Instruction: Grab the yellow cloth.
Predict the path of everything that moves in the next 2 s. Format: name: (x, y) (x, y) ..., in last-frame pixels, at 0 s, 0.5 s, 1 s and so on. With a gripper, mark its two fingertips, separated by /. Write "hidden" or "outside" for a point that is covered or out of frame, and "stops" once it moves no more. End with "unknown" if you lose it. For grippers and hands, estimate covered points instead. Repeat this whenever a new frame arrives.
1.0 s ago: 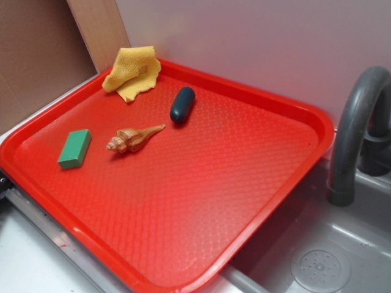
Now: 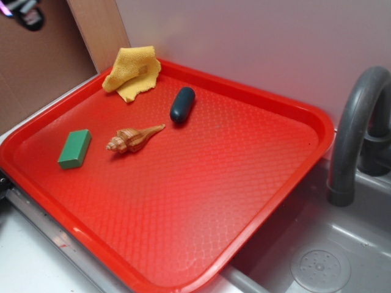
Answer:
yellow cloth: (133, 72) (133, 72) (133, 72) (132, 74) (127, 65)
robot's right gripper: outside/(12, 6) (63, 8)/(77, 28) (100, 21)/(110, 45) (109, 43)/(118, 65) (105, 48)/(111, 60)

